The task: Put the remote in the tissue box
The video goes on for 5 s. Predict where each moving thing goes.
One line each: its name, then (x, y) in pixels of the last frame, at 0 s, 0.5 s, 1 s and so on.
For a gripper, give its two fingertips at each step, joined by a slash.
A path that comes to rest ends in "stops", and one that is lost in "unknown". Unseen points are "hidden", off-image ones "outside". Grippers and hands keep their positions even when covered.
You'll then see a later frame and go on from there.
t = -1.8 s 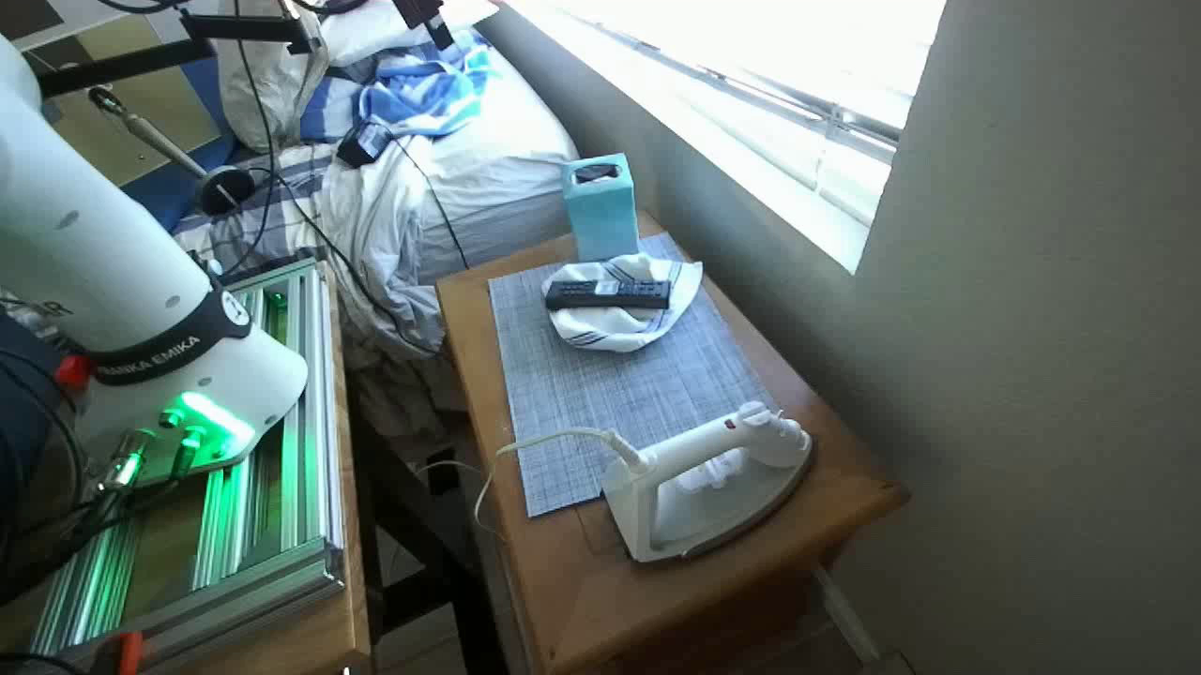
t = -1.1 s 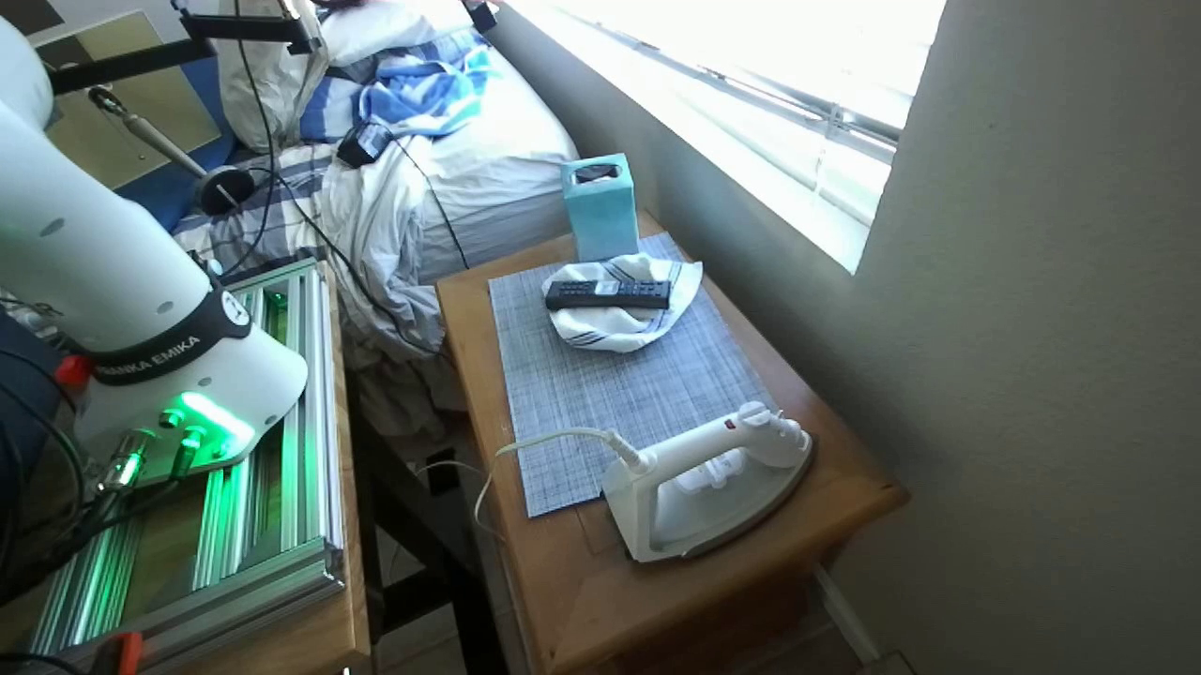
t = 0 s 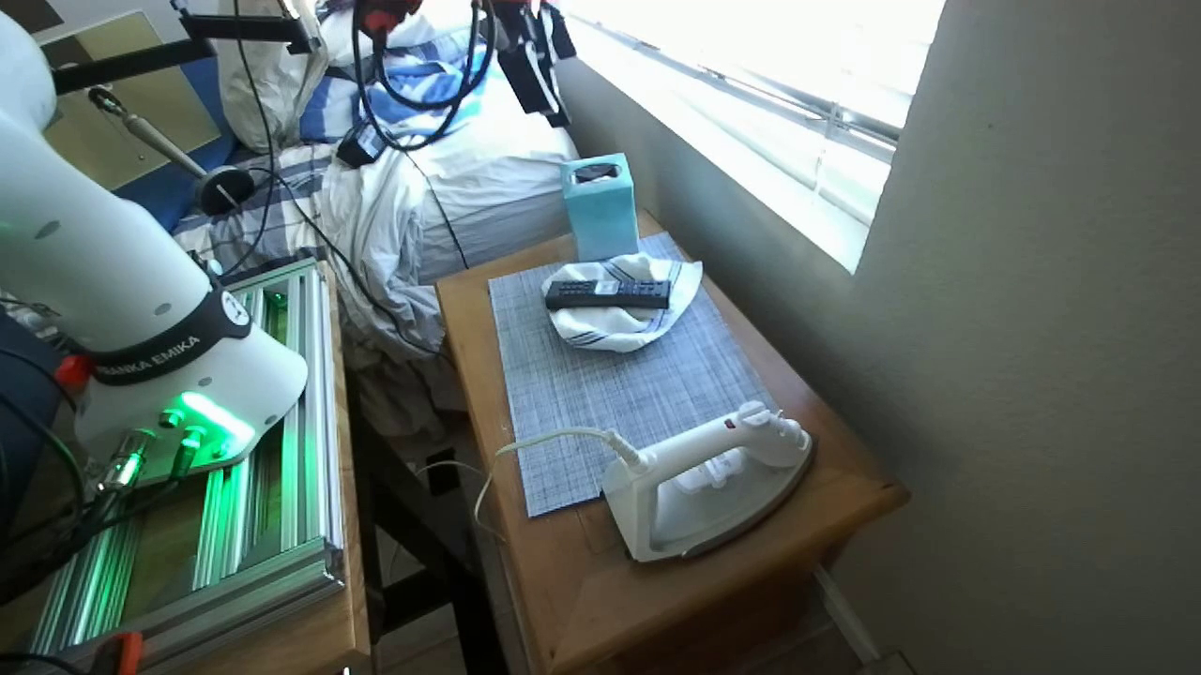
black remote control: (608, 294) (608, 294) (608, 294) (608, 294) (608, 294) (608, 294) (608, 294) (608, 294) (608, 294) (604, 271) (600, 239)
gripper: (563, 124)/(571, 61) (579, 235)/(604, 175) (589, 260)/(611, 210) (593, 268)/(614, 218) (604, 298)/(619, 253) (626, 302)/(632, 264) (646, 307)/(650, 277) (648, 316)/(652, 284) (651, 314)/(654, 292) (650, 285)/(651, 262) (646, 247)/(645, 223)

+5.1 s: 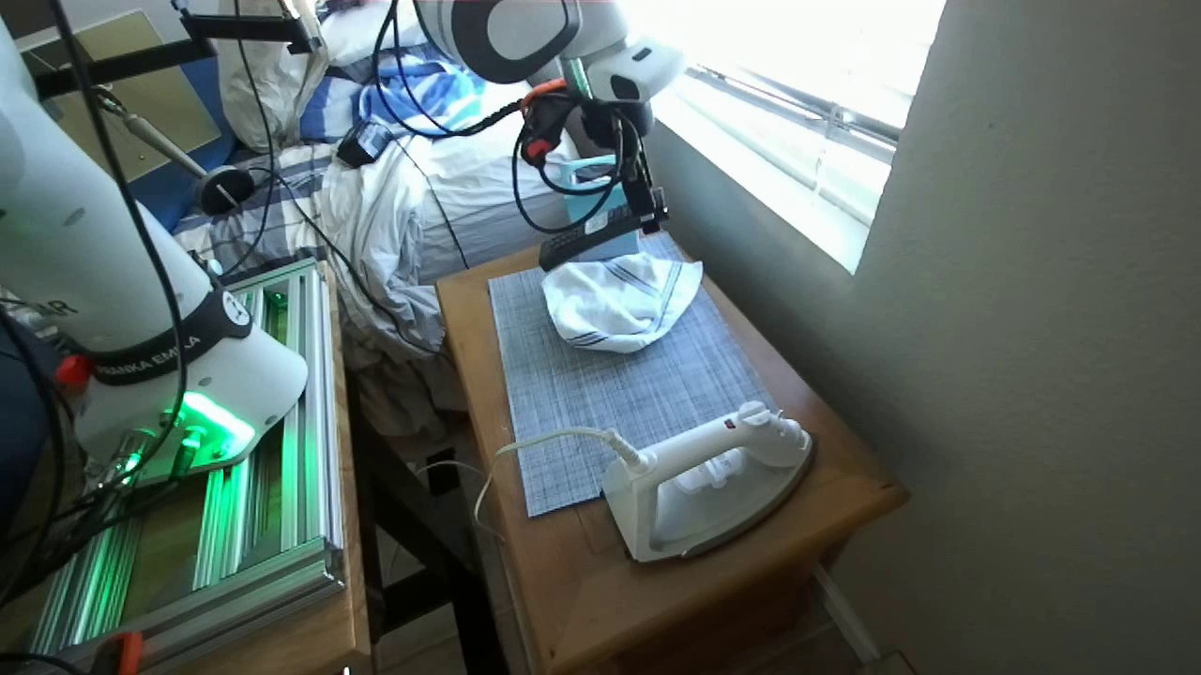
black remote control: (599, 231) (599, 185) (600, 140) (597, 116) (600, 113) (603, 110) (610, 97) (608, 116) (628, 116) (614, 113) (624, 126)
gripper: (651, 231)/(648, 209) (676, 137)/(668, 117) (662, 93)/(654, 71) (628, 87)/(622, 67) (638, 74)/(630, 56) (635, 79)/(624, 63) (651, 55)/(635, 40) (652, 79)/(635, 63) (670, 88)/(652, 72) (652, 81)/(631, 65) (668, 93)/(646, 78)

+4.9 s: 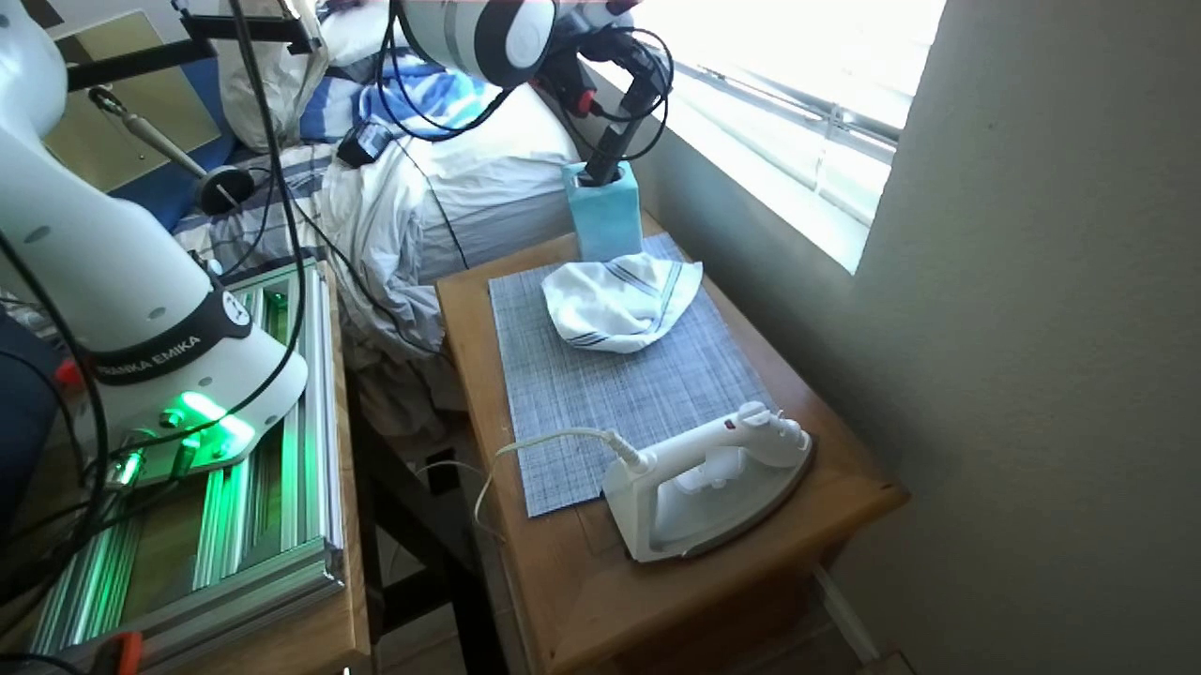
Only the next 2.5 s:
black remote control: (623, 126) (632, 131) (629, 150) (625, 171) (619, 186) (611, 197)
gripper: (666, 93)/(644, 77) (673, 101)/(651, 86) (671, 139)/(650, 124) (662, 155)/(641, 140) (655, 160)/(634, 145) (642, 183)/(615, 161)

